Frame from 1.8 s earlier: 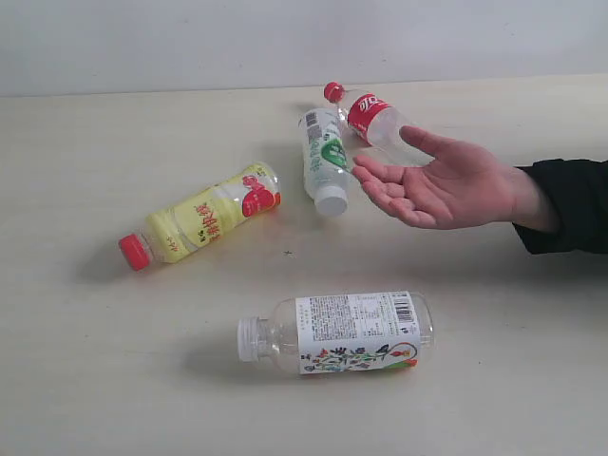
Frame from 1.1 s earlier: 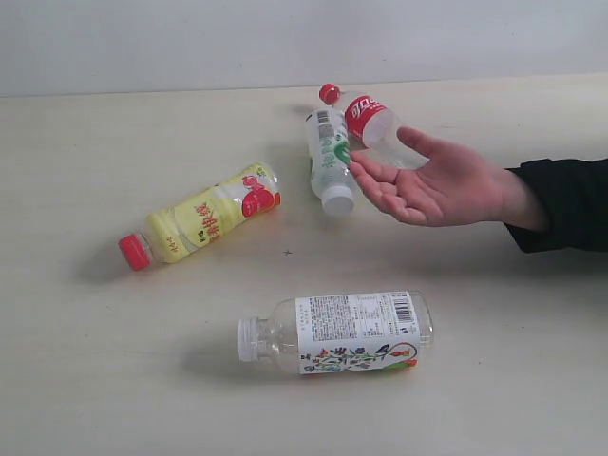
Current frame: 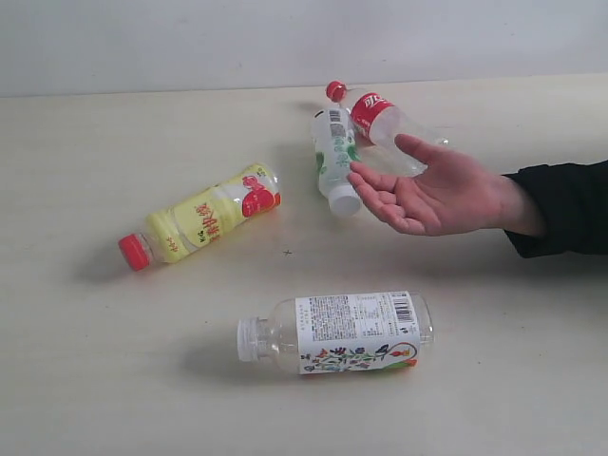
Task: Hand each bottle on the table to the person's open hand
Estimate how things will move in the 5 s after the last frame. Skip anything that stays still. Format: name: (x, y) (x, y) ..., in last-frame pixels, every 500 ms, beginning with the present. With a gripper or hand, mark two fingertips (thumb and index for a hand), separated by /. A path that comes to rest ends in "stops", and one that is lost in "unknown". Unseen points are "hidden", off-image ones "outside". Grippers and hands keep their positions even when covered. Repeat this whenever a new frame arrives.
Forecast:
yellow bottle with red cap: (203, 217) (203, 217) (203, 217) (203, 217) (203, 217) (218, 195) (242, 158) (266, 122) (414, 158) (406, 168) (408, 177)
person's hand: (396, 140)/(351, 165) (395, 141)/(350, 167) (394, 143)/(349, 170) (394, 142)/(348, 168) (394, 140)/(348, 166) (394, 141)/(348, 167) (394, 144)/(348, 171) (393, 146)/(348, 175) (395, 149)/(348, 179) (399, 147)/(350, 180) (410, 152)/(364, 179)
robot's left gripper: outside (45, 90)/(46, 91) (142, 99)/(175, 126) (184, 178)/(215, 227) (197, 193)/(224, 241) (197, 210)/(218, 252) (177, 174)/(195, 212) (250, 131)/(292, 159) (402, 181)/(464, 168) (392, 186)/(454, 165) (323, 114)/(409, 112)

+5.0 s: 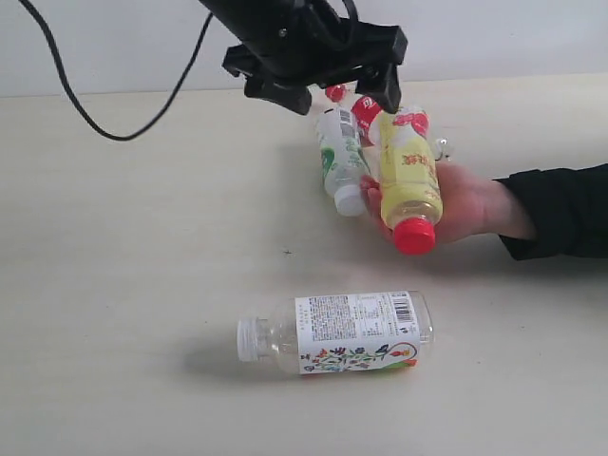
clear bottle with white floral label: (340, 333) (340, 333) (340, 333) (340, 333) (340, 333) (335, 338) (380, 269) (461, 145) (450, 129) (416, 141) (390, 148)
person's hand: (410, 152)/(364, 179) outside outside outside outside (372, 133)/(331, 151) outside (364, 138)/(326, 148) (367, 138)/(328, 150) (370, 138)/(332, 153) (374, 137)/(335, 152)
robot's left gripper: (323, 114)/(409, 112) (282, 168)/(324, 210) (336, 246)/(361, 322) (365, 226)/(383, 337) (338, 287)/(353, 385) (335, 319)/(343, 383) (339, 282)/(366, 344) (445, 136)/(530, 144) (373, 153)/(438, 139) (371, 154)/(430, 140) (363, 153)/(445, 134)

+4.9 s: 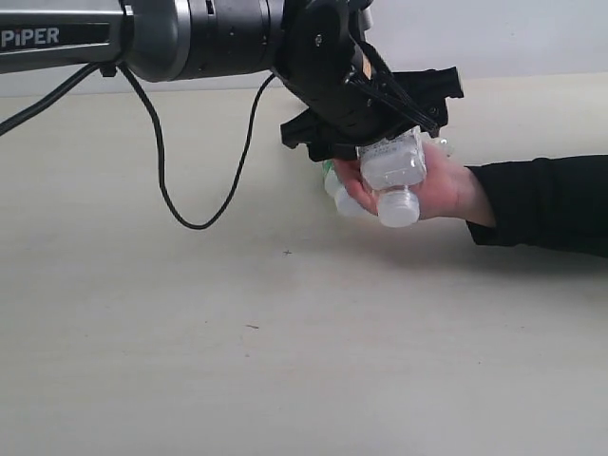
white bottle with green label: (342, 159) (342, 159) (342, 159) (342, 159) (342, 159) (342, 159) (342, 159) (341, 157) (329, 138) (353, 125) (402, 145)
clear cola bottle with red label: (391, 131) (391, 131) (391, 131) (391, 131) (391, 131) (392, 131) (395, 131) (398, 129) (427, 121) (454, 113) hidden
person's hand: (373, 138)/(334, 154) (381, 135)/(341, 143) outside outside outside outside outside outside outside (366, 216)/(318, 230) (367, 213)/(320, 224)
robot's left gripper: (363, 154)/(444, 135) (363, 133)/(449, 116) (309, 96)/(406, 94) (297, 84)/(389, 88) (334, 118)/(407, 120) (325, 133)/(392, 137) (319, 153)/(383, 157) (320, 166)/(382, 170) (302, 172)/(350, 175) (341, 114)/(402, 120) (382, 142)/(453, 151)

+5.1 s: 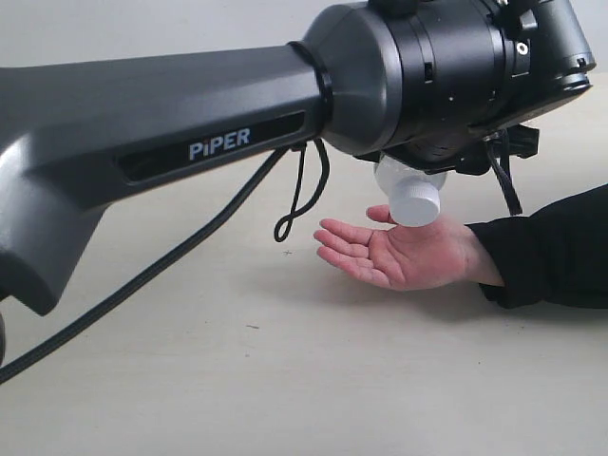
white bottle with green label: (408, 149) (410, 166) (404, 207) (395, 227) (391, 241) (400, 238) hidden hidden hidden hidden hidden
person's hand: (368, 213)/(321, 222) (369, 212)/(324, 219) (372, 209)/(328, 214) (379, 209)/(341, 212) (389, 209)/(354, 209) (404, 207)/(366, 202) outside outside outside outside outside
robot's left gripper: (380, 142)/(451, 152) (380, 161)/(452, 169) (372, 209)/(443, 215) (379, 238)/(444, 248) (364, 193)/(468, 222) (498, 128)/(574, 175) (584, 268)/(586, 269) (253, 239)/(254, 240) (4, 150)/(4, 151) outside outside

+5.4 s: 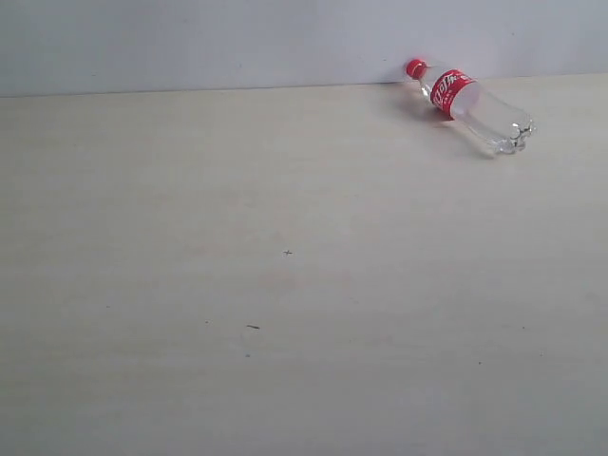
clear cola bottle with red label: (472, 107) (472, 107) (472, 107) (472, 107) (472, 107) (472, 107) (481, 80) (497, 34) (418, 167) (399, 203) (420, 194)
person's hand: outside outside (405, 150)/(351, 169) (383, 164)/(324, 181) (381, 168)/(320, 184) (379, 172)/(321, 186) (379, 174)/(322, 186) (378, 175)/(323, 186) (382, 174)/(330, 180) (389, 174)/(343, 178) (415, 158)/(378, 162)
robot's right gripper: outside outside (479, 43)/(527, 28) (452, 125)/(498, 107) (446, 141)/(490, 122) (455, 152)/(480, 141) (460, 108)/(490, 103) (471, 67)/(508, 68) (365, 232)/(408, 239) (350, 219)/(405, 234) (366, 142)/(426, 156)

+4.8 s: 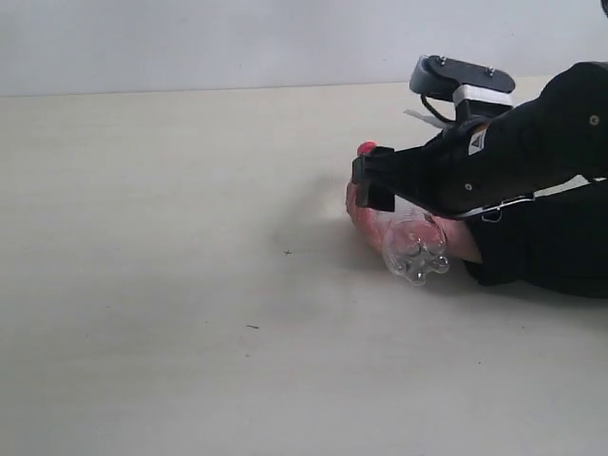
clear cola bottle with red label: (401, 211) (449, 169) hidden hidden hidden hidden hidden hidden hidden hidden hidden
person's hand: (394, 175)/(353, 180) (447, 133)/(414, 134) outside outside outside outside outside outside outside outside outside
robot's right gripper: (345, 204)/(412, 218) (469, 133)/(470, 133) outside outside outside outside outside outside outside stops

